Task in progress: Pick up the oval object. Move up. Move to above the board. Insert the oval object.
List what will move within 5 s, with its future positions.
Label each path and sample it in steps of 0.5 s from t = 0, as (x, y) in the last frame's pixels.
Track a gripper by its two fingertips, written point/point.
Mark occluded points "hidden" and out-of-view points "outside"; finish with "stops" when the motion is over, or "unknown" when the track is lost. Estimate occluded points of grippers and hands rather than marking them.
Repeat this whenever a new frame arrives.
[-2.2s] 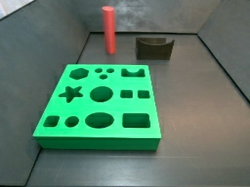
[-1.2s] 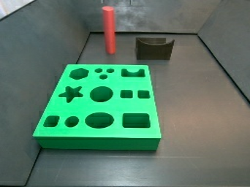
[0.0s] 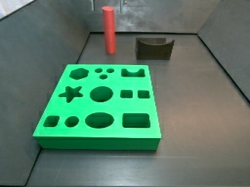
red oval peg: (109, 30) (109, 30) (109, 30) (110, 28) (110, 25) (110, 22) (105, 16) (99, 8) (95, 2) (98, 2) (105, 2)
gripper: (121, 13)/(96, 11) (121, 21)/(97, 20) (120, 24)/(97, 23) (115, 29)/(105, 29) (115, 29)/(105, 29) (116, 24)/(106, 25) (114, 11)/(103, 11) outside outside outside outside

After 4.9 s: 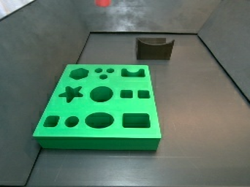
red oval peg: (103, 2) (113, 2) (118, 2) (119, 2) (118, 2) (118, 1) (118, 2) (115, 8) (112, 13) (106, 20) (92, 33)
gripper: outside outside outside outside outside outside outside outside outside outside (88, 27)/(94, 18)

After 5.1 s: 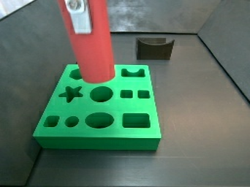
red oval peg: (89, 36) (89, 45) (88, 46) (88, 62) (87, 76) (88, 83) (90, 87) (93, 90) (93, 89) (95, 94) (96, 92)
gripper: (88, 31)/(94, 21) (89, 45)/(95, 34) (87, 47)/(95, 34) (87, 68)/(95, 53) (85, 85)/(93, 69) (86, 93)/(92, 77) (89, 98)/(94, 82) (91, 99)/(96, 84) (91, 98)/(96, 83) (94, 103)/(98, 86) (95, 101)/(99, 85)

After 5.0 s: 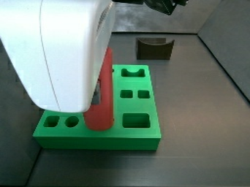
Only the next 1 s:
red oval peg: (96, 92) (96, 95) (98, 107)
gripper: (95, 101)/(99, 85) (94, 102)/(98, 87) (96, 111)/(98, 95)

